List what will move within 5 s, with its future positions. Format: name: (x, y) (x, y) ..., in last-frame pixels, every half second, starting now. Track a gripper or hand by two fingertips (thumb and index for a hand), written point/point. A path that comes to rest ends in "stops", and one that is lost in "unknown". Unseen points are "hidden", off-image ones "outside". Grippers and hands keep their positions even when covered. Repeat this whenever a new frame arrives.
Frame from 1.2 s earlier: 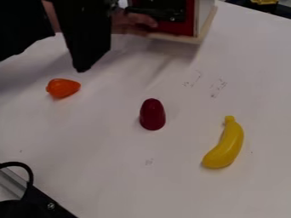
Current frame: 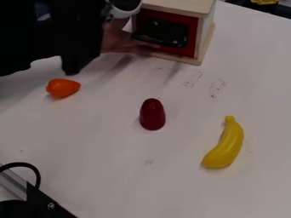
black robot gripper: (30, 49)/(70, 74) (32, 51)/(72, 77) (31, 41)/(72, 73) (34, 46)/(75, 73) (40, 60)/(82, 77) (44, 67)/(87, 81) stops
human hand on the left: (159, 46)/(150, 54) (159, 51)/(150, 59) (61, 41)/(54, 47) outside outside outside outside outside outside outside outside

